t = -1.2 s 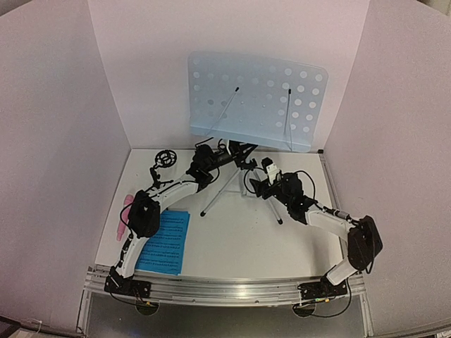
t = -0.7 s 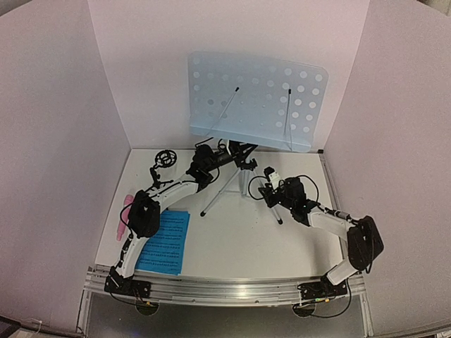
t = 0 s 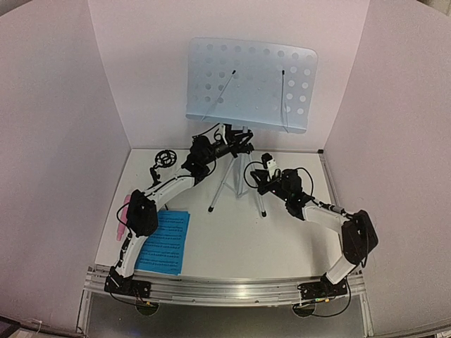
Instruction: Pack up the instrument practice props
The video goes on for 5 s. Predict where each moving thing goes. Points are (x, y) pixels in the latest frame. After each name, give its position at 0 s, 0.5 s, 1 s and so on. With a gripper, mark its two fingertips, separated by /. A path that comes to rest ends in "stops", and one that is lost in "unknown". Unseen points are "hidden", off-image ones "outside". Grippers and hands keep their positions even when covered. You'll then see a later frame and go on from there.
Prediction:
light blue music stand: (250, 119) (252, 122) (261, 125) (256, 128) (254, 127) (256, 124) (256, 122) (253, 129) (257, 142) (255, 164) (249, 185)
left gripper: (253, 136)/(251, 132) (254, 140)/(251, 136) (255, 157)/(251, 144) (247, 168)/(243, 154) (243, 167)/(240, 161) (244, 166)/(241, 163) (245, 166)/(243, 164) (244, 177)/(242, 175) (245, 194)/(243, 192) (244, 213)/(242, 211) (241, 221)/(240, 218)
right gripper: (250, 173)/(255, 170) (250, 175)/(255, 173) (253, 174)/(258, 172) (251, 174)/(256, 172) (248, 172)/(253, 171) (247, 170)/(251, 168) (247, 169)/(250, 168) (245, 180)/(248, 179) (246, 198)/(248, 197) (245, 217)/(247, 215) (242, 226)/(245, 223)

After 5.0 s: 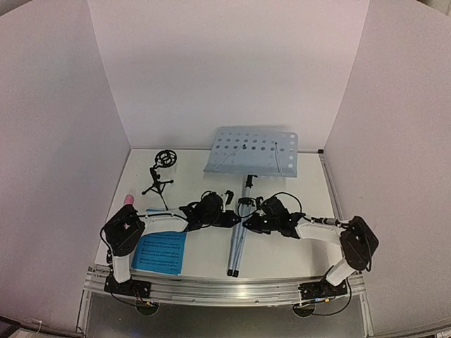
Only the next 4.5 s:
light blue music stand: (249, 184) (247, 199) (248, 198) (253, 192) (255, 189) stops
left gripper: (241, 220)/(240, 218) (241, 227)/(240, 224) (242, 226)/(241, 223) (245, 221)/(243, 218) (247, 220)/(246, 218) (248, 220)/(246, 217) (254, 222)/(253, 219) (256, 216)/(256, 214) (212, 204)/(212, 202) (161, 199)/(161, 196)
right gripper: (242, 225)/(245, 223) (243, 231)/(245, 228) (244, 230)/(246, 227) (242, 225)/(244, 222) (245, 214)/(248, 205) (249, 215)/(249, 204) (252, 216)/(254, 204) (259, 212)/(259, 209) (277, 211)/(277, 207) (299, 210)/(298, 205)

